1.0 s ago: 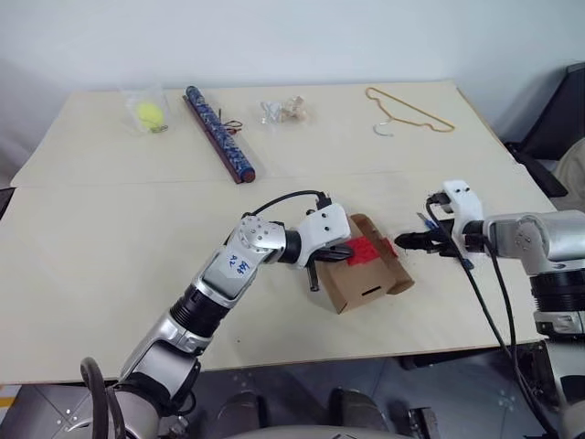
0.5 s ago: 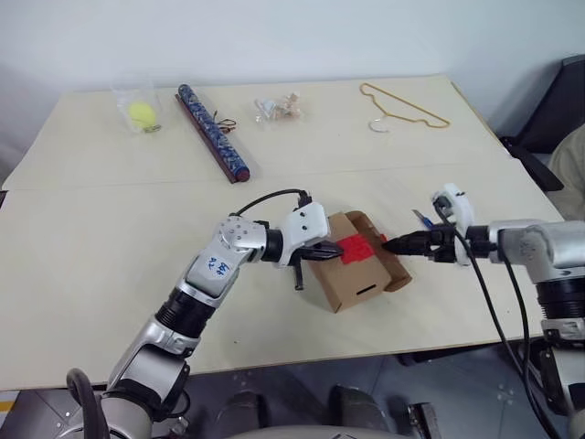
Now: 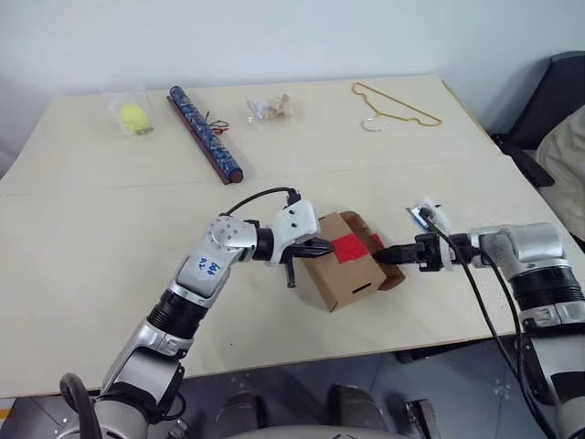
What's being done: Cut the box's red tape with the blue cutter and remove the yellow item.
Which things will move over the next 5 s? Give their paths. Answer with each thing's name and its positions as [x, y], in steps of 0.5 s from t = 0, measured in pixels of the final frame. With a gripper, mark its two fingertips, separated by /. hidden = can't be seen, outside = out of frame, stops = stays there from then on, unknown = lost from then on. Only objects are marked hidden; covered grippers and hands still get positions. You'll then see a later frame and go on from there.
cardboard box with red tape: [352, 260] [346, 259] [351, 255] [381, 237] [391, 220] [388, 219] [388, 217] [392, 217] [388, 221] [376, 228] [378, 234]
yellow plush toy: hidden hidden hidden hidden hidden hidden hidden hidden [346, 226] [342, 235] [335, 246]
left gripper: [335, 246]/[333, 250] [329, 245]/[327, 249] [333, 243]/[331, 247] [354, 236]/[352, 240] [352, 239]/[349, 242] [349, 233]/[346, 237] [404, 205]/[400, 209] [384, 220]/[381, 224] [334, 227]/[331, 230] [318, 241]/[316, 245] [253, 217]/[271, 251]
right gripper: [372, 254]/[374, 257] [364, 250]/[366, 254] [367, 244]/[370, 248] [392, 228]/[395, 231] [399, 209]/[403, 209] [399, 208]/[404, 209] [401, 202]/[405, 206] [401, 205]/[406, 207] [432, 208]/[437, 209] [409, 219]/[414, 220] [426, 216]/[446, 188]

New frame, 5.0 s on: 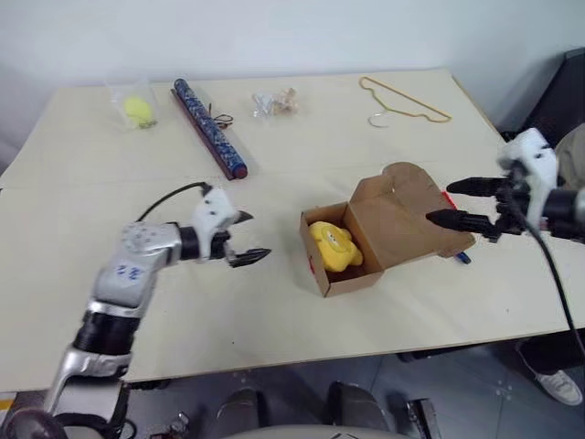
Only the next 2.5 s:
yellow plush toy: [335, 246] [337, 246] [342, 241] [348, 209] [353, 178] [322, 158]
left gripper: [253, 217]/[271, 251] [195, 242]/[211, 277] [274, 212]/[280, 252] [303, 185]/[309, 212] [332, 158]/[337, 173] [311, 143]/[316, 150]
right gripper: [426, 216]/[446, 188] [431, 252]/[432, 201] [425, 253]/[434, 200] [423, 251]/[437, 201] [420, 249]/[440, 201] [409, 246]/[431, 198]

